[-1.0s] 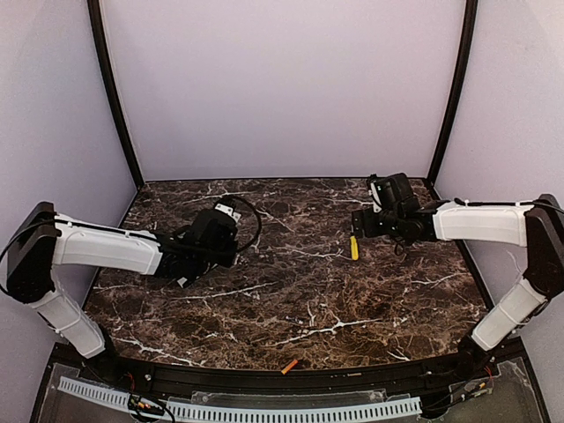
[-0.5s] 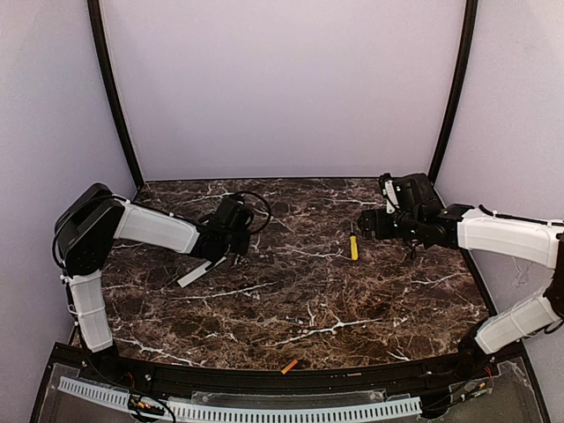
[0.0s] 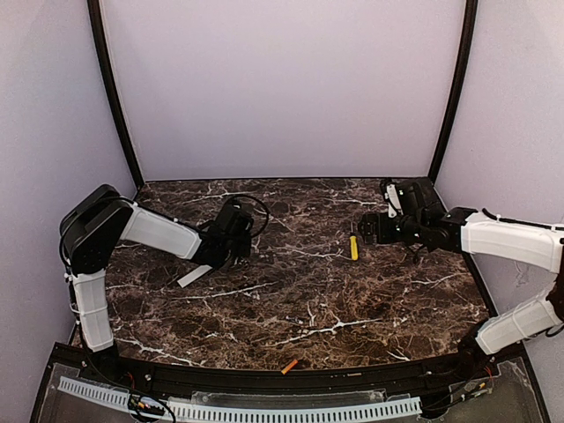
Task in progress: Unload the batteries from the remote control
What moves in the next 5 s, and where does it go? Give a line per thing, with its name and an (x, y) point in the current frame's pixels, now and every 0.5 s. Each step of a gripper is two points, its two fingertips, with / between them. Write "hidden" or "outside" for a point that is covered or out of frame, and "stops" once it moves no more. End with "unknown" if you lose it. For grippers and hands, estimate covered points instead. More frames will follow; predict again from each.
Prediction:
robot's left gripper: (233, 238)/(243, 239) (226, 242)/(254, 243) (200, 205)/(234, 212) (135, 204)/(169, 208) (117, 223)/(149, 225) (123, 229)/(155, 230) stops
robot's right gripper: (360, 226)/(392, 223) (362, 226)/(393, 223) (368, 214)/(400, 206) (397, 189)/(429, 186) (408, 202)/(440, 200) (414, 220)/(444, 213) stops

